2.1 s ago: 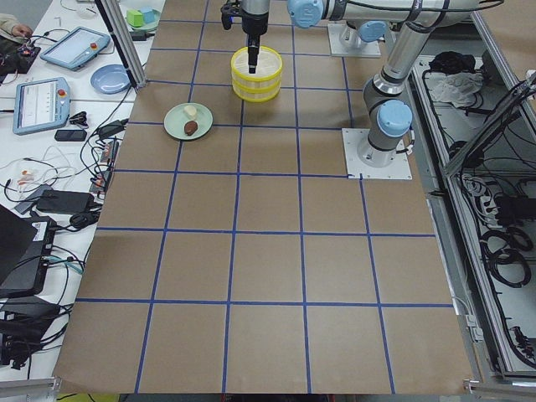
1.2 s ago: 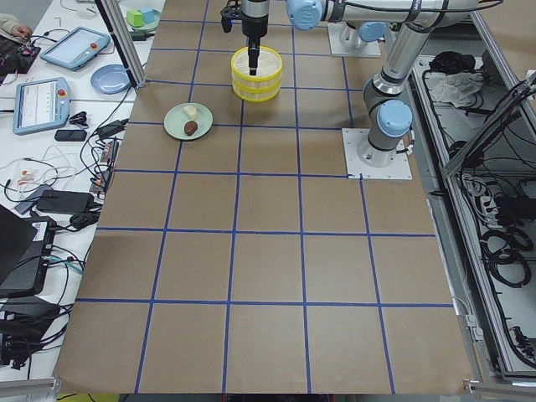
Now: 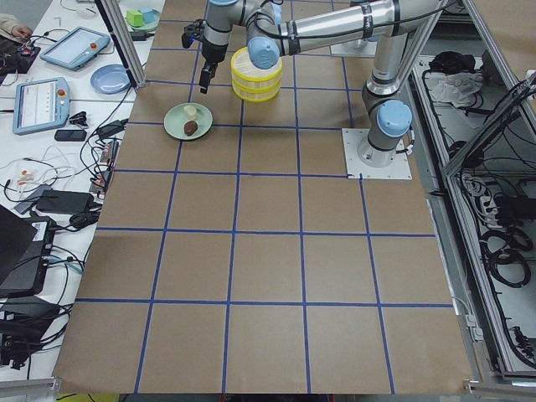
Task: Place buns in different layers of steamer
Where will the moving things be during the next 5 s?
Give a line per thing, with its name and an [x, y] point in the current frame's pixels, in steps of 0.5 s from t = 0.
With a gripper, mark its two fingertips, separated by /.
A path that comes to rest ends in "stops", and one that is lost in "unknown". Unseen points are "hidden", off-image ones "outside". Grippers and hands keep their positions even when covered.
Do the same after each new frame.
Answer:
white bun: [190, 111] [190, 111] [190, 111] [191, 112] [192, 113] [192, 113] [196, 103] [204, 83] hidden hidden [274, 81]
yellow steamer layer: [256, 68] [256, 68] [257, 64] [258, 57] [259, 50] [262, 34] [265, 17] [266, 7] [267, 6] [267, 6] [267, 13]
left gripper: [204, 94]/[205, 88] [183, 106]/[186, 100] [176, 113]/[180, 106] [178, 116]/[181, 109] [179, 119]/[183, 112] [181, 120]/[184, 113] [187, 108]/[189, 103] [200, 86]/[202, 81] [228, 80]/[229, 75] [249, 77]/[250, 72] [253, 81]/[253, 75]
right gripper: outside [266, 54]/[265, 48] [265, 49]/[264, 43] [262, 41]/[262, 36] [260, 33]/[259, 28] [260, 16]/[259, 12] [260, 3]/[260, 0] outside outside outside outside

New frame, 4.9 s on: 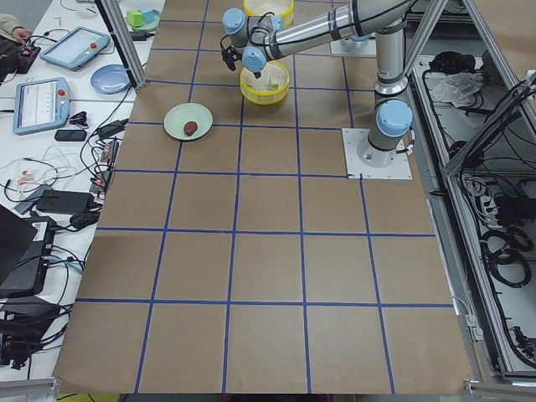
brown bun: [191, 128] [191, 128] [191, 128] [191, 128] [191, 128] [191, 128] [193, 122] [199, 107] [204, 93] [223, 73] [248, 53]
yellow steamer layer: [268, 7] [266, 27] [263, 47] [262, 59] [263, 62] [263, 66] [265, 68] stops
left gripper: [258, 79]/[259, 73] [239, 86]/[240, 80] [221, 93]/[222, 87] [206, 103]/[207, 97] [194, 116]/[195, 109] [182, 130]/[184, 121] [187, 130]/[188, 122] [194, 115]/[196, 107] [202, 99]/[203, 93] [222, 80]/[223, 73] [247, 59]/[249, 53]
right gripper: outside outside [263, 37]/[262, 33] [263, 39]/[263, 35] [264, 44]/[264, 39] [265, 48]/[264, 44] [262, 45]/[261, 40] [251, 34]/[251, 29] [241, 24]/[242, 19] outside outside

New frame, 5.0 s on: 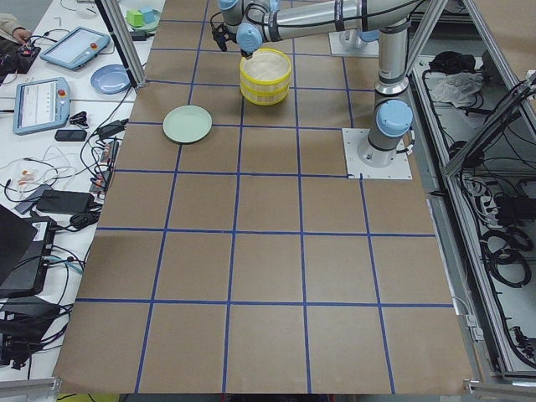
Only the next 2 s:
brown bun: [248, 53] [264, 60] [275, 64] stops
left gripper: [247, 59]/[249, 53] [262, 64]/[263, 58] [265, 71]/[265, 64] [245, 80]/[245, 73] [241, 78]/[241, 71]

